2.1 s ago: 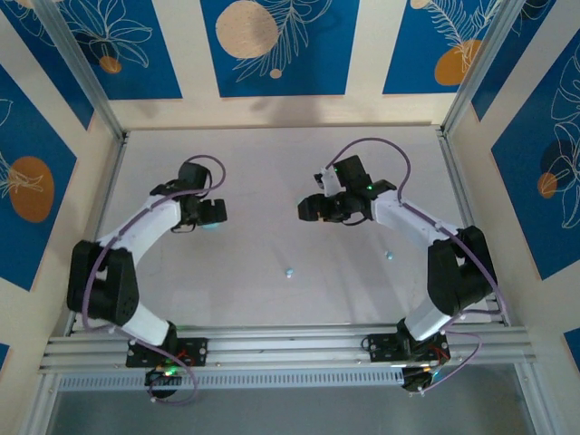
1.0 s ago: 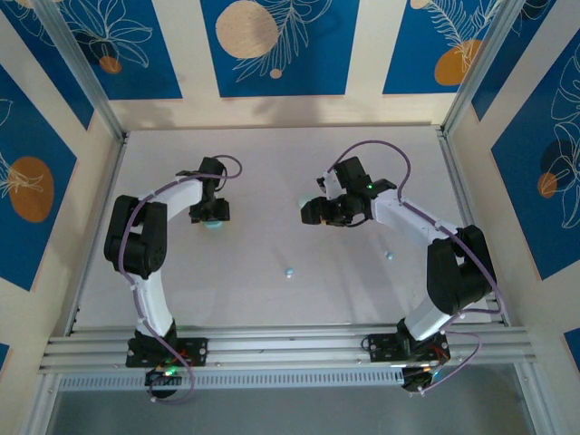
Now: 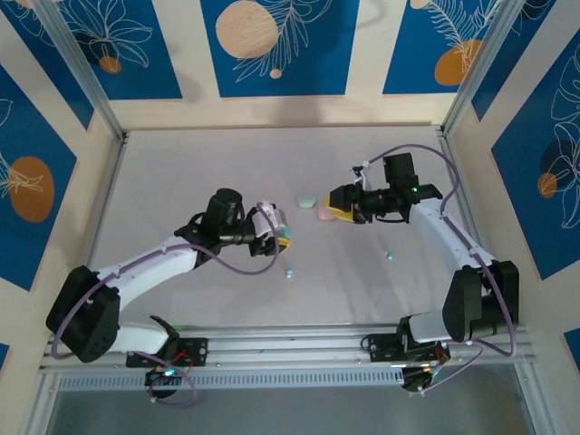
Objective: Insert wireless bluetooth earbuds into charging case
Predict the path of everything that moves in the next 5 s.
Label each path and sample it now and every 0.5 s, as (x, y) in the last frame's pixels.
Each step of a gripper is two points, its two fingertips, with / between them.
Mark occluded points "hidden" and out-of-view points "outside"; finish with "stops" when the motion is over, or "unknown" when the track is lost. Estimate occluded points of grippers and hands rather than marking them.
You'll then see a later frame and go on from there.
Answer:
blue charging case: (283, 232) (289, 230) (294, 223) (298, 217) (304, 205) (306, 196) (306, 191) (307, 190) (308, 194) (307, 204) (307, 206)
robot's left gripper: (285, 223)/(290, 240) (292, 220)/(295, 238) (293, 219)/(296, 238) (289, 210)/(296, 239) (286, 196)/(304, 218) (294, 190)/(313, 204) (298, 188)/(314, 200) (301, 186)/(316, 198) (306, 190)/(314, 197) (302, 201)/(308, 212) (304, 209)/(308, 221)
robot's right gripper: (328, 201)/(338, 208) (297, 216)/(308, 222) (288, 222)/(297, 226) (293, 215)/(298, 217) (311, 192)/(314, 196) (319, 181)/(319, 186) (318, 179)/(318, 184) (317, 178)/(318, 182) (318, 178)/(319, 182) (325, 180)/(332, 186) (311, 205)/(315, 209)

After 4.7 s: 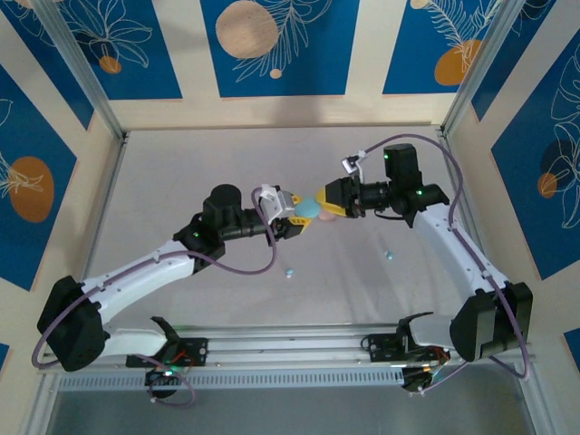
blue charging case: (307, 208) (307, 205) (307, 201) (306, 197) (302, 192) (301, 190) (301, 190) (301, 190) (305, 196) stops
robot's left gripper: (303, 204)/(308, 216) (304, 210)/(307, 222) (295, 195)/(307, 223) (295, 186)/(307, 206) (296, 184)/(304, 198) (296, 185)/(305, 199) (297, 184)/(306, 198) (298, 186)/(305, 196) (304, 194)/(308, 203) (309, 196)/(312, 206) (309, 194)/(312, 203)
robot's right gripper: (318, 193)/(325, 199) (311, 206)/(314, 209) (312, 196)/(314, 200) (311, 178)/(310, 183) (308, 176)/(308, 181) (308, 175)/(307, 181) (308, 175)/(307, 180) (308, 174)/(307, 180) (320, 171)/(325, 177) (324, 196)/(334, 188) (321, 195)/(331, 189)

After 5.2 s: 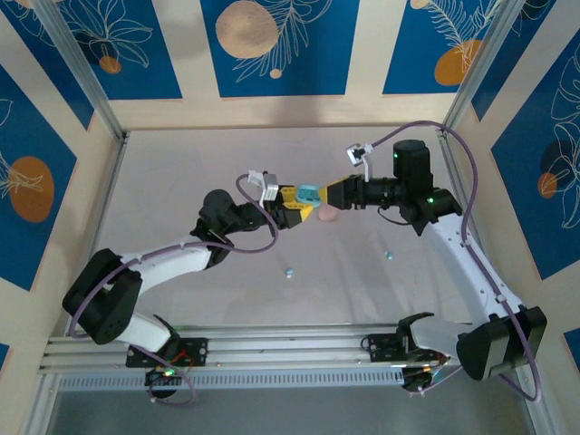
blue earbud: (389, 256) (389, 256) (389, 256) (389, 256) (389, 256) (371, 258) (362, 260) (356, 258) (348, 254) (340, 250) (337, 252)
robot's left gripper: (309, 195)/(312, 203) (311, 197)/(314, 206) (303, 193)/(307, 202) (298, 193)/(302, 203) stops
robot's right gripper: (323, 185)/(332, 182) (322, 180)/(333, 179) (344, 171)/(357, 171) (394, 231)/(406, 244) (393, 242)/(405, 254) (376, 242)/(387, 250) (350, 241)/(362, 247) (367, 250)/(378, 257) (347, 253)/(358, 260) (337, 236)/(349, 241) (336, 234)/(348, 238)

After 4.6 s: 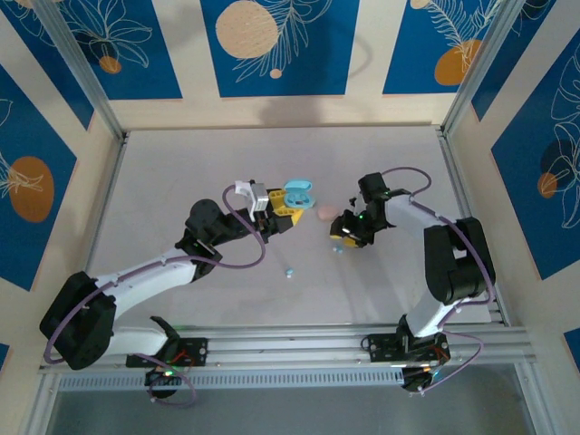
blue earbud: (338, 249) (337, 252) (336, 256) (334, 259) (328, 263) (322, 267) (319, 269) (318, 268) (317, 268) (315, 268) (312, 267)
robot's right gripper: (340, 233)/(352, 238) (333, 235)/(345, 239) (324, 247)/(334, 249) (335, 241)/(347, 244) (330, 251)/(344, 254) (318, 253)/(331, 256) (318, 239)/(330, 241) (321, 258)/(334, 261) (317, 257)/(329, 260) (314, 257)/(325, 260) (317, 258)/(324, 259)

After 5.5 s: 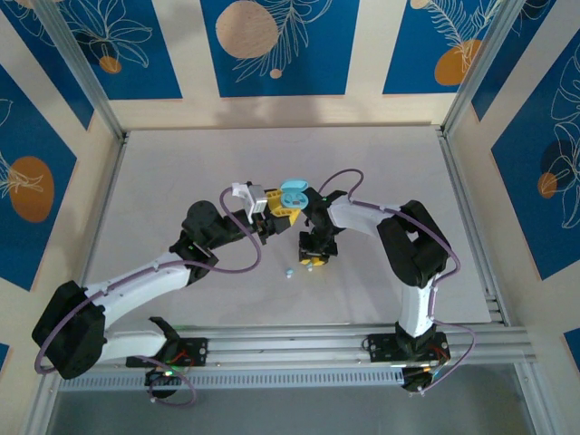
blue earbud: (310, 266) (312, 268) (312, 268) (312, 266) (314, 227) (315, 214) (307, 207) (296, 206) stops
robot's right gripper: (311, 257)/(319, 257) (313, 257)/(320, 257) (313, 258)/(320, 258) (315, 255)/(320, 256) (316, 217)/(318, 219) (316, 201)/(317, 203) (305, 190)/(306, 191) (296, 189)/(298, 190) (294, 187)/(296, 188) stops

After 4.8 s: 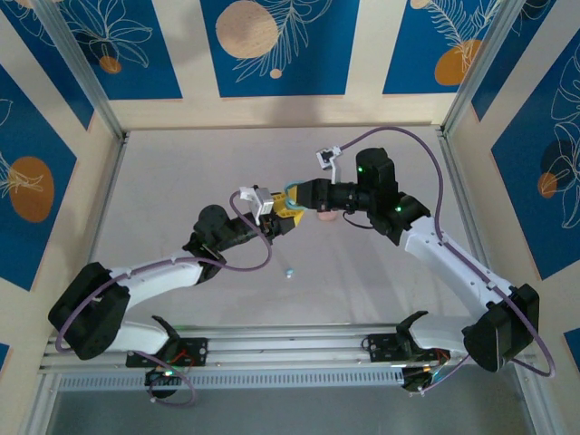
blue charging case: (296, 197) (296, 197) (296, 196) (287, 192) (276, 188) (267, 188) stops
blue earbud: (294, 202) (294, 203) (294, 202) (284, 198) (272, 195) (263, 194) stops
robot's left gripper: (296, 199)/(301, 207) (297, 200)/(302, 208) (296, 198)/(301, 207) (289, 192)/(295, 200) (274, 190)/(281, 198) (266, 189)/(273, 198) (261, 189)/(268, 198) stops
robot's right gripper: (294, 184)/(297, 184) (294, 186)/(299, 186) (295, 184)/(305, 184) (307, 181)/(319, 179) (351, 200)/(360, 206) (311, 253)/(321, 257) (295, 261)/(305, 263) (291, 262)/(302, 264) (288, 262)/(297, 264) stops

